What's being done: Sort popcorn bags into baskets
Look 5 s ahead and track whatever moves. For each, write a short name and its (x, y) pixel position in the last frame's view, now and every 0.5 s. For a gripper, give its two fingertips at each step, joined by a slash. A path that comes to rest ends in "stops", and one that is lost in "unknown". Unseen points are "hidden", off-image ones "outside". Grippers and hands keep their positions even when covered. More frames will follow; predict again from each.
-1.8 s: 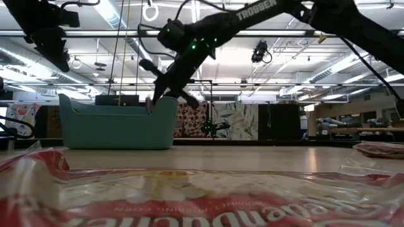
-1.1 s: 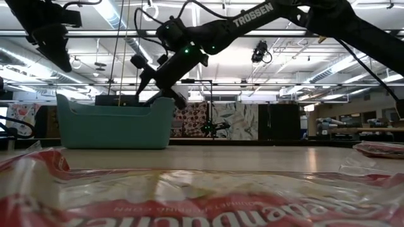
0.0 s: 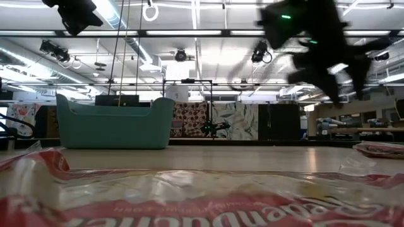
red popcorn bag: (386, 150) (388, 152) (354, 150) (333, 149) (333, 149) (336, 149) (284, 102) (232, 55) (220, 48) (210, 43) (182, 57)
robot's left gripper: (103, 26)/(97, 12) (110, 22)/(106, 9) (113, 26)/(112, 16) (114, 53)/(120, 40) (117, 53)/(122, 38) (123, 49)/(128, 33) (117, 56)/(123, 41) (140, 65)/(150, 49) (188, 39)/(193, 19) (196, 40)/(199, 20) (195, 42)/(196, 40)
robot's right gripper: (341, 109)/(362, 101) (365, 151)/(396, 150) (349, 148)/(350, 148) (269, 86)/(269, 86) (279, 118)/(311, 123) (301, 155)/(331, 149) (300, 143)/(302, 143) (222, 45)/(224, 46) (205, 30)/(206, 30) (203, 37)/(204, 38) (187, 21)/(194, 28)

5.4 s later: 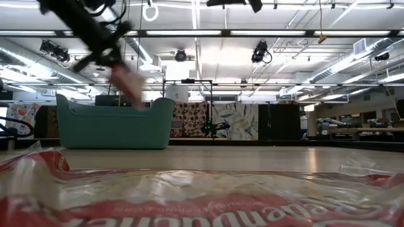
red popcorn bag: (129, 86) (101, 105) (95, 107) hidden hidden hidden hidden hidden hidden hidden hidden
red popcorn bag: (199, 199) (199, 199) (199, 199) (199, 199) (199, 199) (199, 199) (199, 199) (186, 201) (140, 170) (112, 149) (109, 149)
robot's left gripper: (129, 74)/(131, 73) (101, 105)/(103, 104) (108, 117)/(114, 115) (88, 101)/(97, 100) (99, 100)/(109, 100) (114, 55)/(121, 40) (97, 25)/outside (158, 158)/(140, 78) (139, 135)/(146, 145) (136, 102)/(168, 86) (85, 138)/(120, 136)
robot's right gripper: outside/(207, 6) (188, 11)/(199, 25) (192, 14)/(204, 28) (201, 3)/(212, 17) (228, 6)/(232, 12) (253, 10)/(254, 12) (265, 27)/(266, 30) (337, 36)/(335, 36) outside outside outside

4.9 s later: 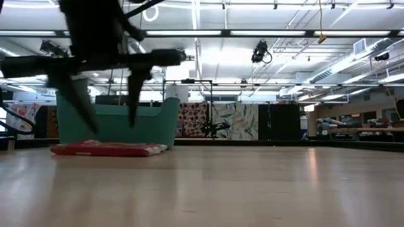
red popcorn bag: (109, 149) (109, 149) (109, 149) (109, 149) (109, 149) (115, 150) (100, 153) (78, 155) (93, 154) (108, 152) (128, 124)
robot's left gripper: (97, 132)/(131, 128) (113, 152)/(142, 146) (124, 158)/(151, 151) (121, 159)/(122, 159) (178, 103)/(180, 102) (145, 150)/(146, 150) (82, 104)/(90, 103) outside/(42, 98) (11, 168)/(62, 156) (61, 166)/(82, 157) (111, 99)/(111, 99)

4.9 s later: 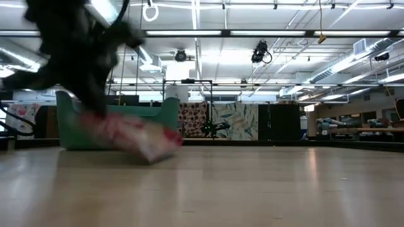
teal plastic basket: (117, 125) (117, 125) (117, 125) (141, 125) (157, 125) (157, 125) (158, 125) (162, 125) (165, 125) stops
red popcorn bag: (129, 135) (121, 50) (138, 81) (161, 103) (173, 114) (174, 115) (177, 116) (184, 117) (190, 118) (193, 119) hidden
robot's left gripper: (103, 123)/(104, 122) (104, 31)/(104, 31) (127, 67)/(127, 67) (145, 99)/(146, 99) (153, 107)/(160, 107) (148, 111)/(159, 110) (157, 119)/(176, 116) (161, 127)/(179, 124) (162, 127)/(168, 126) (195, 116)/(201, 115) (207, 119)/(212, 118)

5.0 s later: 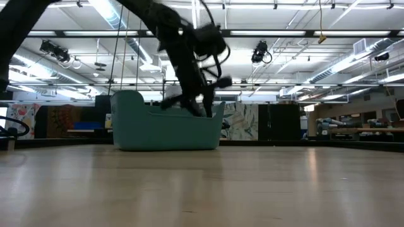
red popcorn bag: hidden hidden hidden hidden hidden (239, 172) (208, 169) (208, 169) (197, 160) (172, 135) (153, 107)
robot's left gripper: (206, 123)/(211, 121) (223, 7)/outside outside outside outside outside (153, 115)/(199, 85) (149, 157)/(199, 134) (158, 184)/(189, 174) (169, 57)/(171, 57) (137, 74)/(139, 74)
robot's right gripper: outside outside outside outside outside outside/(376, 25) outside outside outside outside outside

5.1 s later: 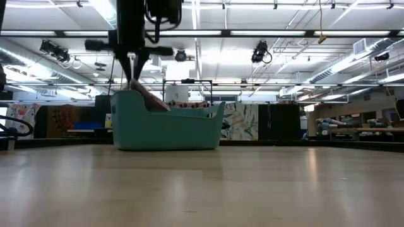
red popcorn bag: hidden hidden hidden hidden hidden hidden (30, 162) (25, 159) (2, 149) stops
robot's left gripper: (131, 86)/(134, 86) (133, 112)/(136, 112) (135, 65)/(151, 60) outside outside outside outside/(24, 11) outside outside outside outside
robot's right gripper: outside outside (363, 10)/(354, 15) outside outside outside (357, 71)/(347, 71) (386, 70)/(371, 73) (384, 70)/(369, 73) (359, 70)/(347, 73) (390, 62)/(374, 68)

